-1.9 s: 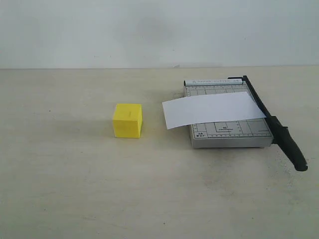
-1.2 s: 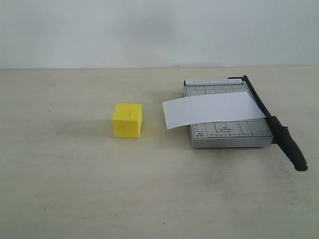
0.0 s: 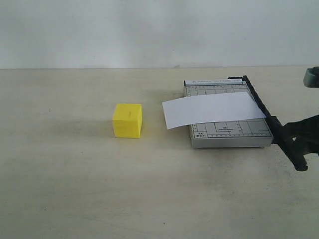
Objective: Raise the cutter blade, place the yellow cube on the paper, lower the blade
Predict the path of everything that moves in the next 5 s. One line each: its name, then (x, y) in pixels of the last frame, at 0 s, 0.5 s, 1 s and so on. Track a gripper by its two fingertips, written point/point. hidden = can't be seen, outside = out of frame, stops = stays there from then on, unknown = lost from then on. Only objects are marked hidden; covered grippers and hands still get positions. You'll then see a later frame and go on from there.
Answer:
black cutter blade arm: (277, 126) (277, 126) (277, 126) (284, 98) (286, 81) stops
robot's left gripper: outside outside outside outside outside outside outside outside outside (88, 79)/(89, 79) (176, 80)/(178, 80)
robot's right gripper: (307, 136)/outside (297, 150)/outside (303, 151)/(314, 152) (315, 103)/outside outside outside outside outside outside outside outside

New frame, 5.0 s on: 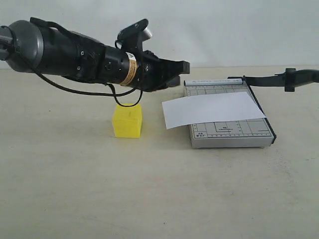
white paper strip: (213, 109) (213, 109) (213, 109) (213, 109) (213, 109) (213, 109) (214, 109) (224, 109) (234, 108) (235, 107) (240, 107)
robot's left gripper: (176, 80)/(178, 80) (188, 70)/(190, 70) (256, 91)/(257, 90) (222, 98)/(223, 98) (160, 14)/(161, 15) (192, 86)/(194, 86) (204, 105)/(206, 106) (225, 119)/(226, 120) (237, 112)/(238, 113) (220, 97)/(222, 98) (227, 110)/(228, 110)

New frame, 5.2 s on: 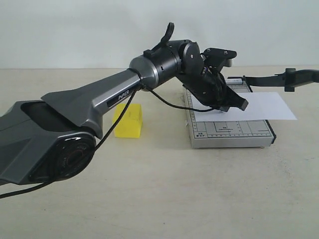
yellow cube: (128, 121) (128, 121) (128, 121) (128, 121) (128, 121) (128, 121) (123, 121) (115, 122) (127, 90) (188, 69) (220, 97)
robot's left gripper: (227, 109)/(229, 110) (209, 12)/(211, 13) outside outside (95, 62)/(98, 63) (96, 115)/(143, 119) (103, 116)/(145, 123) (105, 118)/(132, 124) (98, 85)/(129, 94) (170, 59)/(191, 74) (208, 87)/(222, 104)

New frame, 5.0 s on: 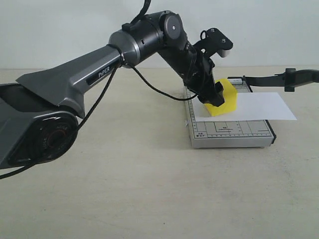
robot's left gripper: (209, 85)/(222, 102) (209, 87)/(222, 104) (207, 76)/(226, 99) (189, 59)/(191, 60) (69, 31)/(71, 32) outside outside outside outside outside outside

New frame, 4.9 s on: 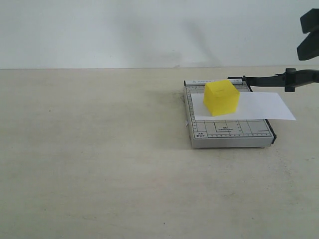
white paper strip: (242, 107) (242, 107) (242, 107) (242, 107) (242, 107) (242, 107) (230, 106) stops
black cutter blade arm: (286, 80) (286, 80) (286, 80) (286, 80) (286, 84) (284, 109) (278, 124) (277, 126) stops
robot's right gripper: (318, 37)/outside (314, 57)/outside (316, 65)/outside (318, 70)/outside (312, 73)/outside (306, 113)/(318, 115) (290, 146)/(302, 148) (288, 151)/(299, 152) (287, 151)/(300, 153) (283, 170)/(301, 172) outside

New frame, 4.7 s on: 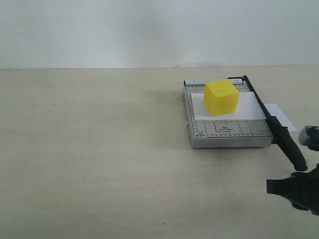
robot's right gripper: (289, 176)/(308, 179) outside outside outside outside outside stops

